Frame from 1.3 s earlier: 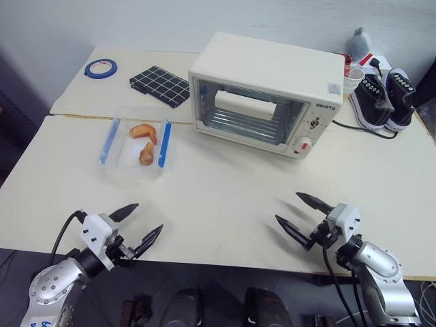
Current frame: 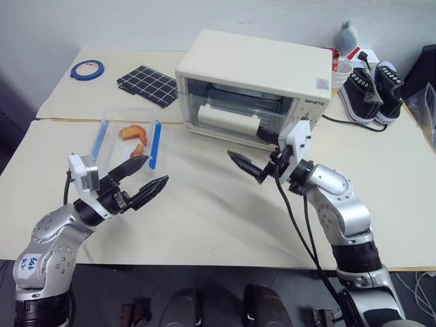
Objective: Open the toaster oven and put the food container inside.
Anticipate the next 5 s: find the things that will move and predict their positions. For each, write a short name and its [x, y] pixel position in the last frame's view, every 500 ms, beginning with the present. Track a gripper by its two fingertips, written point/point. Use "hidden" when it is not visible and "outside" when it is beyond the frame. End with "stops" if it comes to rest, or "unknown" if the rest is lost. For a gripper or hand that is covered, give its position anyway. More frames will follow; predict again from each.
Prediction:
glass toaster oven door with white handle: [235, 112] [229, 132] [227, 146] [227, 159] [226, 162] [226, 161] [228, 160] [223, 160] [226, 160] [227, 155] [228, 151]
clear food container with blue latches: [127, 144] [126, 145] [128, 144] [134, 141] [132, 141] [132, 141] [133, 140] [129, 142] [131, 141] [117, 137] [104, 133]
chicken drumstick: [137, 155] [136, 156] [139, 155] [143, 153] [142, 153] [142, 153] [143, 153] [139, 155] [141, 153] [122, 155] [104, 156]
left gripper: [149, 156]/[168, 176] [158, 125]/[169, 135] [173, 116]/[177, 118] [188, 146]/[189, 148] [171, 165]/[176, 169] [72, 187]/[98, 197] [60, 186]/[91, 182] [123, 159]/[112, 185] [132, 156]/[123, 177] [102, 151]/[100, 164] [71, 146]/[77, 151]
right gripper: [247, 125]/[228, 151] [240, 145]/[227, 176] [251, 169]/[238, 201] [283, 189]/[266, 219] [293, 175]/[273, 205] [270, 161]/[254, 196] [269, 161]/[257, 199] [274, 170]/[262, 208] [275, 172]/[262, 211] [276, 176]/[264, 213] [278, 179]/[266, 216]

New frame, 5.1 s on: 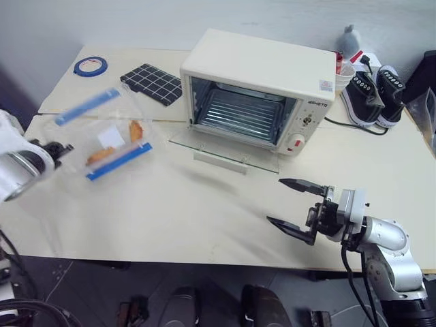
glass toaster oven door with white handle: [228, 150] [227, 149] [222, 160] [222, 163] [218, 163] [219, 163] [220, 163] [217, 163] [216, 163] [220, 148] [225, 129]
clear food container with blue latches: [101, 132] [144, 107] [214, 129] [228, 137] [224, 142] [225, 144] [230, 128] [234, 114] [232, 110] stops
chicken wing: [136, 131] [166, 125] [208, 145] [218, 152] [211, 156] [210, 157] [214, 142] [217, 124] [216, 119] hidden hidden
chicken drumstick: [100, 156] [129, 132] [187, 137] [199, 139] [193, 142] [195, 143] [199, 131] [206, 111] stops
left gripper: [65, 145]/[73, 148] [106, 110]/[109, 114] [179, 116]/[180, 119] [196, 118]/[195, 127] [188, 106]/[190, 113] [148, 147]/[152, 155] [196, 145]/[198, 148] [211, 114]/[213, 117] [174, 128]/[177, 133] [154, 144]/[161, 155] [141, 157]/[152, 175]
right gripper: [279, 180]/[266, 217] [292, 182]/[277, 217] [304, 188]/[284, 221] [311, 190]/[286, 220] [311, 186]/[285, 216] [274, 201]/[260, 222] [252, 169]/[249, 174] [257, 138]/[256, 141] [275, 165]/[273, 167] [281, 169]/[278, 177] [283, 165]/[278, 179]

